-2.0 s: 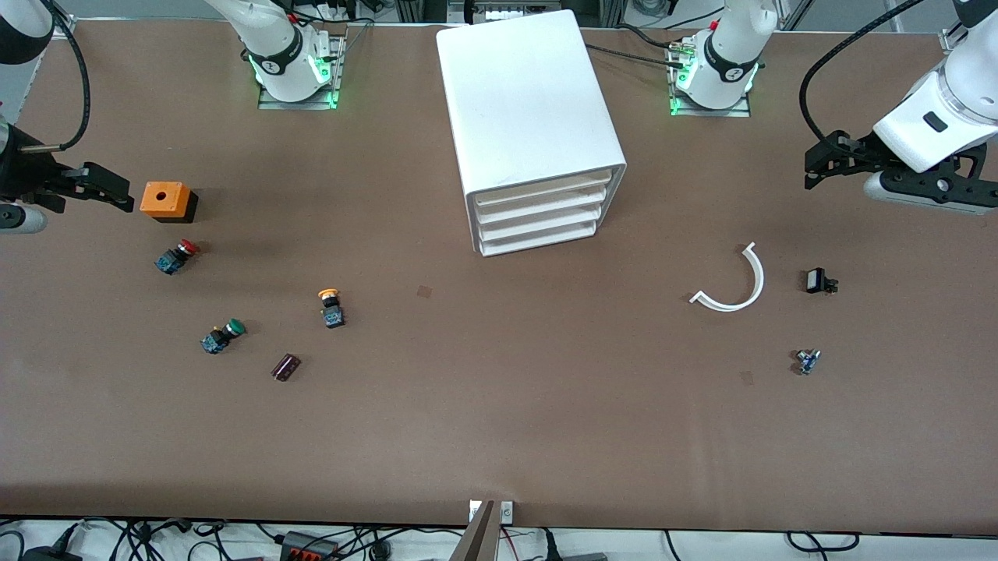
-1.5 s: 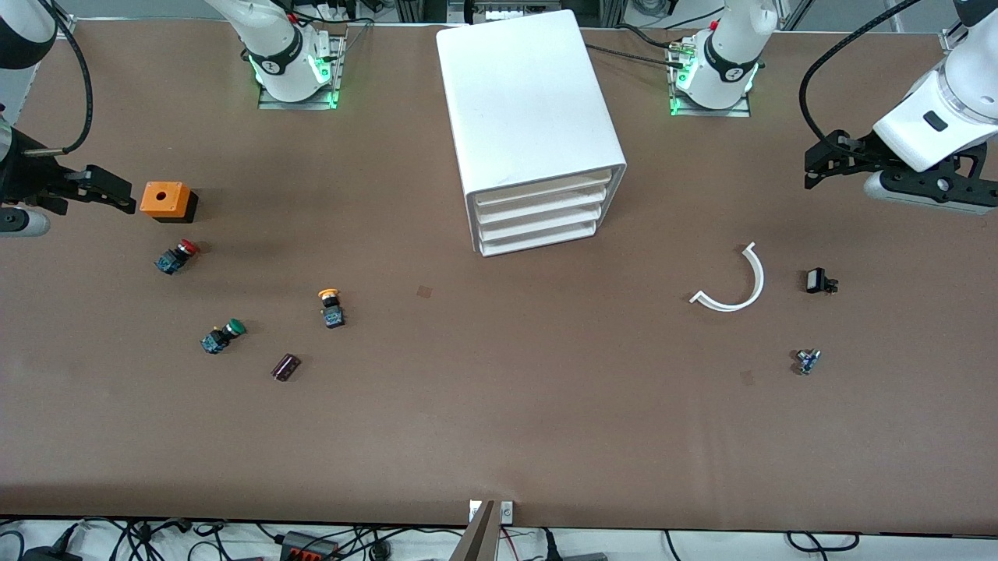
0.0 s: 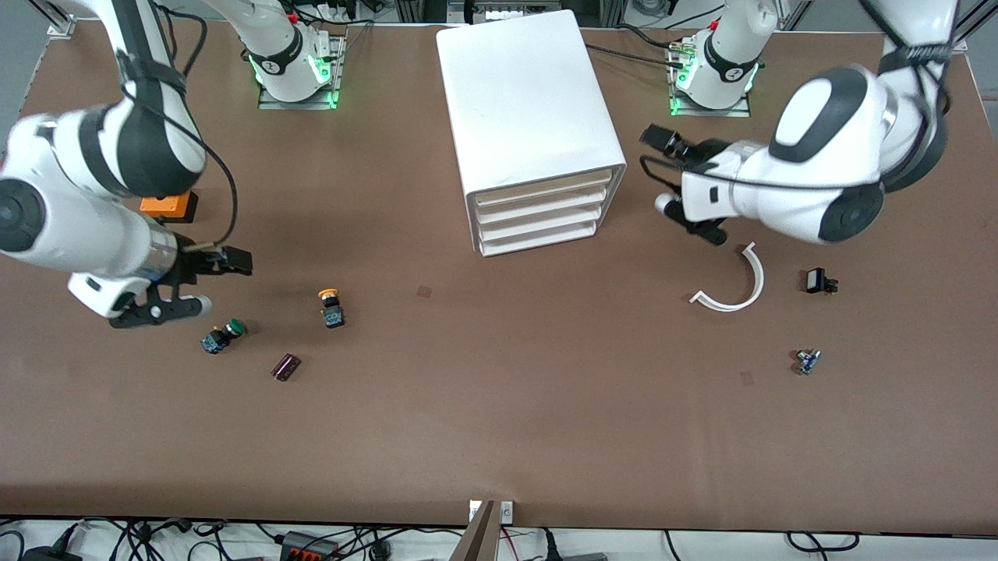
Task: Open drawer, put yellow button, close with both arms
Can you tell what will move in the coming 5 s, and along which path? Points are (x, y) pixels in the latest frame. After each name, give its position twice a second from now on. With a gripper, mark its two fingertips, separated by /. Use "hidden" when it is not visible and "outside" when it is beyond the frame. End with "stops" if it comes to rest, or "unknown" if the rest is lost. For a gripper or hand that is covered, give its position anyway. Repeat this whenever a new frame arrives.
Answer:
yellow push button: (331, 307) (331, 307) (331, 307) (330, 308) (327, 314) (325, 320) (310, 327) (317, 316) hidden hidden hidden
white drawer: (543, 185) (543, 185) (543, 185) (543, 186) (545, 188) (547, 190) (555, 203) (563, 215) stops
robot's left gripper: (645, 136)/(681, 161) (595, 189)/(614, 216) (581, 192)/(590, 214) (572, 180)/(579, 200) (571, 180)/(574, 191) (574, 188)/(575, 194) (589, 216)/(591, 222) (602, 239)/(604, 245) (615, 244)/(622, 265) (672, 244)/(703, 274) (739, 276)/(788, 306)
robot's right gripper: (194, 278)/(245, 270) (265, 307)/(309, 296) (293, 310)/(333, 299) (305, 314)/(344, 303) (318, 312)/(341, 305) (317, 323)/(335, 318) (295, 332)/(316, 326) (305, 320)/(328, 312) (343, 297)/(367, 289) (404, 271)/(428, 263) (470, 233)/(494, 227)

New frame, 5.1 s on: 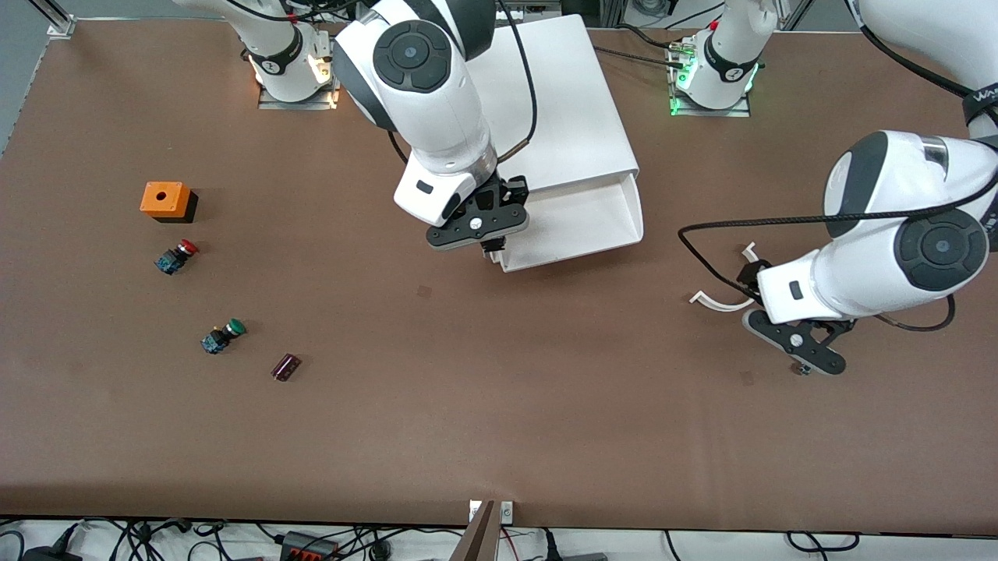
white drawer: (563, 215) (563, 215) (563, 215) (563, 215) (563, 215) (563, 215) (563, 215) (563, 215) (561, 211) (557, 200) (554, 193)
robot's left gripper: (748, 290)/(800, 319) (749, 302)/(800, 329) (756, 305)/(808, 329) (755, 305)/(808, 328) (754, 305)/(807, 328) (728, 305)/(780, 316) (662, 296)/(711, 292) (582, 274)/(629, 268) (562, 259)/(608, 252) (552, 229)/(598, 225) (545, 217)/(591, 213)
robot's right gripper: (479, 231)/(503, 225) (522, 227)/(544, 221) (537, 226)/(558, 221) (544, 221)/(565, 215) (536, 228)/(578, 217) (481, 248)/(535, 240) (325, 281)/(384, 280) (162, 299)/(221, 298) (103, 290)/(162, 295) (33, 258)/(96, 261) (33, 244)/(97, 246)

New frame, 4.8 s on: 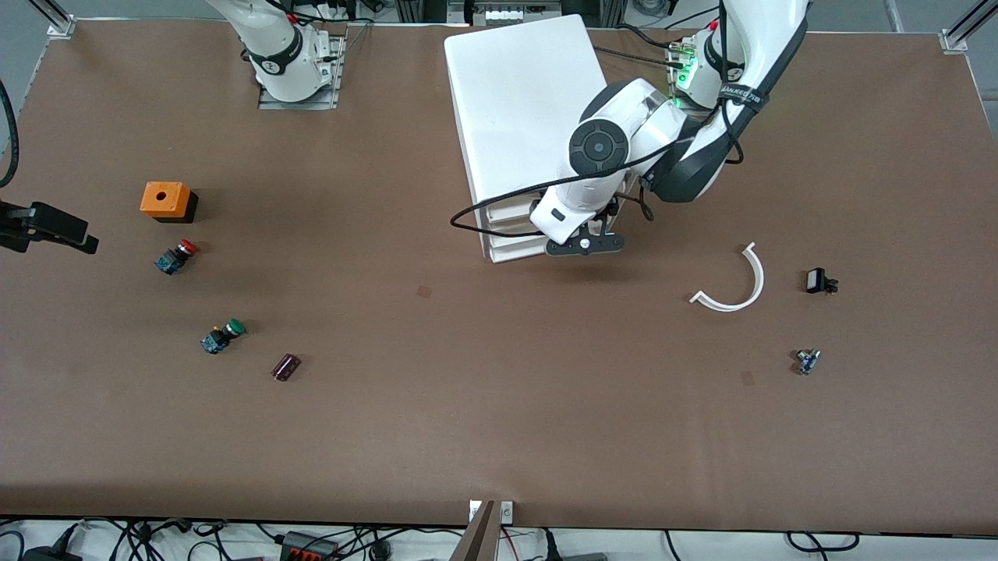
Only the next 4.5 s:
robot's left gripper: (547, 220)/(592, 217) (543, 214)/(588, 211) (574, 241)/(621, 234) (681, 262)/(734, 260) (782, 232)/(844, 245) (808, 199)/(870, 212) stops
robot's right gripper: (29, 246)/(93, 248) (35, 234)/(100, 236) (60, 202)/(122, 205) (58, 200)/(121, 202) (59, 199)/(122, 201) (56, 197)/(119, 199) (53, 196)/(117, 197) (56, 197)/(119, 198) stops

